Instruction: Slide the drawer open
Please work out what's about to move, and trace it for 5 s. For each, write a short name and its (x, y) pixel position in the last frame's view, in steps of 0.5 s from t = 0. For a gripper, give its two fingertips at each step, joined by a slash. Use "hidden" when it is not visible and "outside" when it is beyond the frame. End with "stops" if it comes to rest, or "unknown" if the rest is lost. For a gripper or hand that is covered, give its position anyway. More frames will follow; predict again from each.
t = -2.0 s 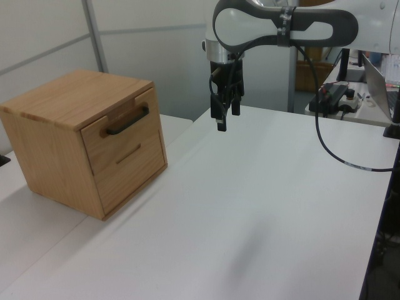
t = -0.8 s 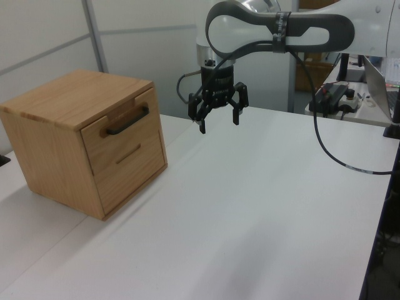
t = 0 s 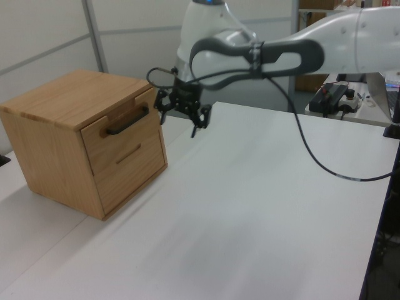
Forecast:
wooden drawer with black handle: (100, 122) (100, 122) (100, 122) (100, 122) (100, 122) (100, 123) (107, 125) (117, 128) (121, 129) stops
gripper: (193, 135)/(165, 123) (162, 136)/(140, 115) (148, 129)/(130, 105) (138, 134)/(127, 120) (131, 126)/(128, 122) (131, 126)/(128, 122) (140, 128)/(137, 124) (153, 131)/(149, 127) (166, 126)/(162, 122) (169, 126)/(166, 122) (171, 132)/(158, 119)

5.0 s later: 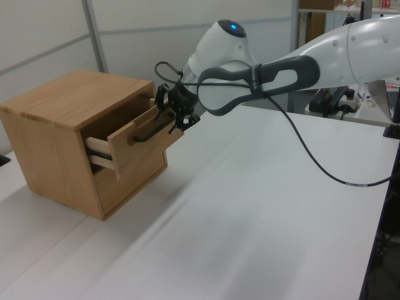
wooden drawer with black handle: (121, 129) (120, 129) (126, 131) (138, 135) (151, 139) (157, 141) stops
gripper: (171, 131)/(159, 119) (164, 131)/(158, 125) (165, 131)/(162, 127) (182, 140)/(178, 137) (198, 146)/(194, 144) (207, 145)/(202, 143) (222, 138)/(210, 134) (234, 133)/(204, 125) (237, 128)/(203, 126) (235, 124)/(207, 131) (244, 129)/(226, 143)

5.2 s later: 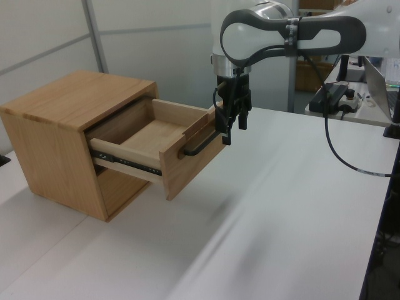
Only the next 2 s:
gripper: (243, 129)/(228, 144) (243, 128)/(232, 145) (241, 118)/(229, 136) (241, 116)/(225, 133) (241, 115)/(222, 131)

